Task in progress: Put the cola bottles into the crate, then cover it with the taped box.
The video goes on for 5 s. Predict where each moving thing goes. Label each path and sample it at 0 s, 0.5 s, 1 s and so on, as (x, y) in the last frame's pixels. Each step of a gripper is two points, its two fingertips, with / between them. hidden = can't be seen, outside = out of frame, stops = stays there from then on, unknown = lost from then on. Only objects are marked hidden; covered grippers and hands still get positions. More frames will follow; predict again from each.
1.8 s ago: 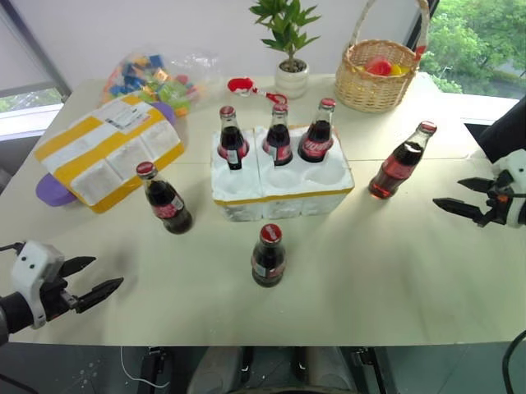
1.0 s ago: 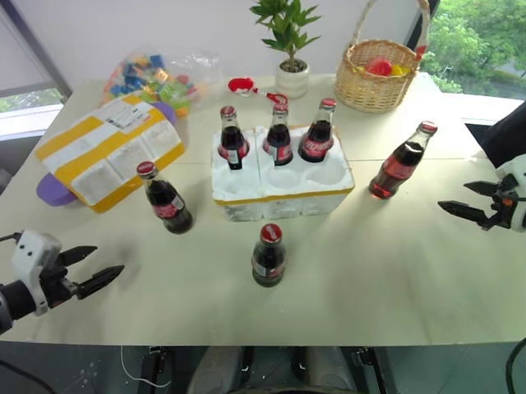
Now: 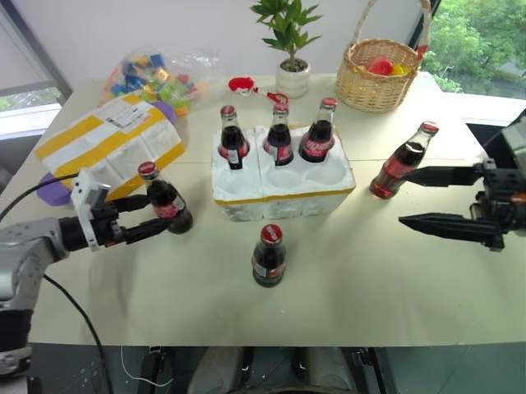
glass cola bottle: (167, 202) (167, 201) (164, 185) (195, 138) (228, 139) (231, 163) (234, 173) stops
glass cola bottle: (269, 258) (269, 258) (269, 258) (269, 258) (269, 258) (269, 258) (269, 258) (269, 258) (276, 245) (289, 223) (296, 159)
left gripper: (156, 198)/(174, 221) (164, 194)/(183, 215) (167, 183)/(187, 203) (199, 141)/(217, 164) (230, 137)/(244, 160) (232, 151)/(242, 181) (203, 187)/(202, 225) (197, 211)/(193, 253) (209, 209)/(207, 252) (211, 203)/(211, 245) (217, 190)/(218, 232)
right gripper: (401, 176)/(399, 218) (392, 174)/(388, 217) (386, 172)/(382, 215) (380, 179)/(373, 218) (369, 186)/(359, 223) (357, 181)/(344, 217) (329, 202)/(324, 242) (291, 220)/(290, 265) (281, 215)/(275, 259) (289, 204)/(279, 243) (292, 152)/(279, 178)

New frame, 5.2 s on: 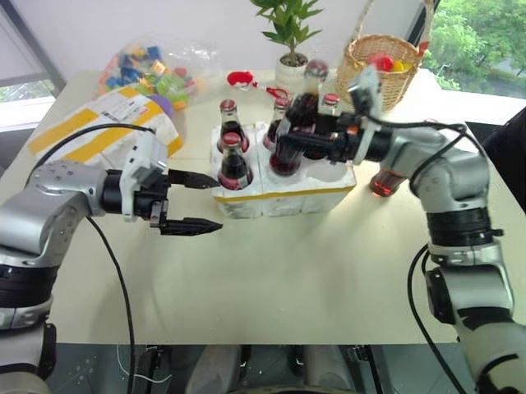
glass cola bottle: (298, 122) (288, 150) (291, 168) (285, 169) stops
glass cola bottle: (399, 163) (399, 163) (399, 163) (399, 163) (399, 163) (401, 158) (382, 110) (334, 153) (325, 165) (327, 166) (329, 167)
left gripper: (220, 184)/(223, 226) (223, 173)/(228, 215) (228, 162)/(239, 202) (239, 155)/(249, 195) (237, 154)/(249, 195) (235, 152)/(248, 194) (234, 151)/(247, 193) (231, 152)/(244, 193) (202, 157)/(217, 196) (128, 166)/(146, 203) (54, 175)/(75, 209)
right gripper: (291, 120)/(278, 140) (281, 150)/(271, 169) (353, 161)/(329, 181) (424, 173)/(391, 177) (418, 162)/(386, 165) (403, 151)/(380, 155) (373, 106)/(352, 114) (333, 145)/(312, 162) (332, 146)/(310, 169) (345, 147)/(331, 180) (358, 148)/(352, 190)

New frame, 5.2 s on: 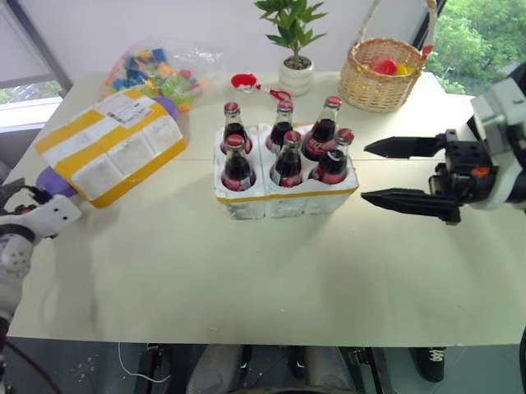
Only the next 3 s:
white foam box with yellow tape: (108, 147) (109, 145) (123, 118) (177, 23) (276, 60) (287, 107) (290, 130)
left gripper: (25, 179)/(47, 212) (47, 172)/(61, 193) (66, 144)/(72, 153) (90, 48)/(96, 57) (169, 78)/(172, 87) (192, 112)/(194, 121) (180, 136)/(184, 164)
right gripper: (363, 149)/(360, 195) (366, 152)/(360, 198) (372, 156)/(364, 200) (382, 166)/(371, 206) (381, 169)/(368, 205) (381, 165)/(367, 200) (385, 169)/(370, 203)

